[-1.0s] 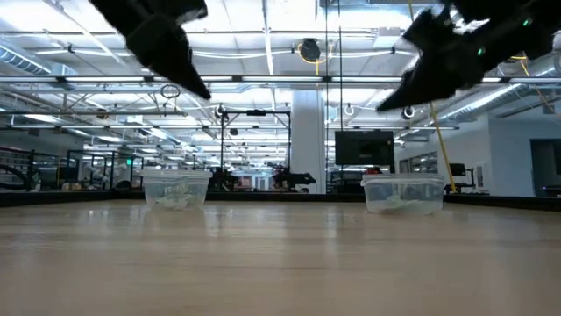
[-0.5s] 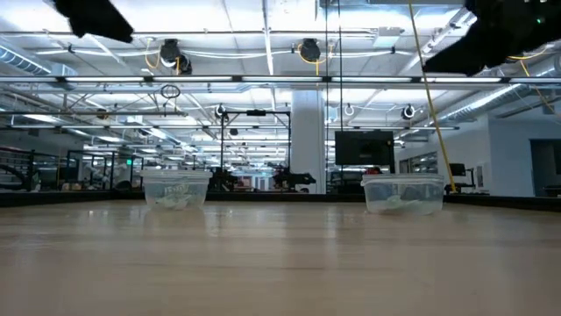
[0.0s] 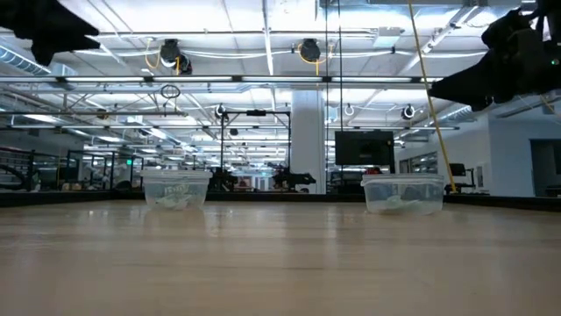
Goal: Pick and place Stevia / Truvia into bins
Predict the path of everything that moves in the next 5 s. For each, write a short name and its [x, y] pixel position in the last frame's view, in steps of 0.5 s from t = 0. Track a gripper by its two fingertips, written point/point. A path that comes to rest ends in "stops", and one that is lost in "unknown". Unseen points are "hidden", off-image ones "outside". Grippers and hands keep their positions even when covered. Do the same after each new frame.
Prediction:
robot's left gripper: [99, 47]/[98, 35] [124, 50]/[122, 38] [141, 72]/[137, 60] [138, 82]/[128, 70] [141, 112]/[131, 106] stops

